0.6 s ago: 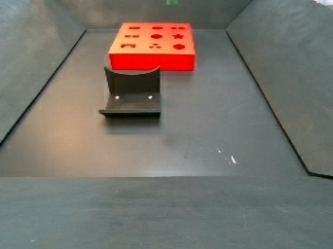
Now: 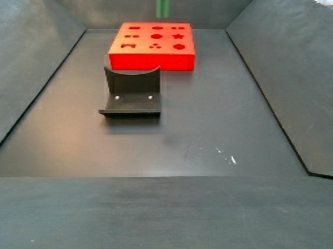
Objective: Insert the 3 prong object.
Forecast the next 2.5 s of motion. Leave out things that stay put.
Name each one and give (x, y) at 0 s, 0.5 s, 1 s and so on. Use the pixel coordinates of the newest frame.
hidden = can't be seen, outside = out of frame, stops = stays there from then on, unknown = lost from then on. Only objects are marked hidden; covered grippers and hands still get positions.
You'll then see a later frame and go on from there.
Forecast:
green three-prong peg: (163, 7) (156, 12) (156, 17) (155, 19) (154, 21) (153, 22)

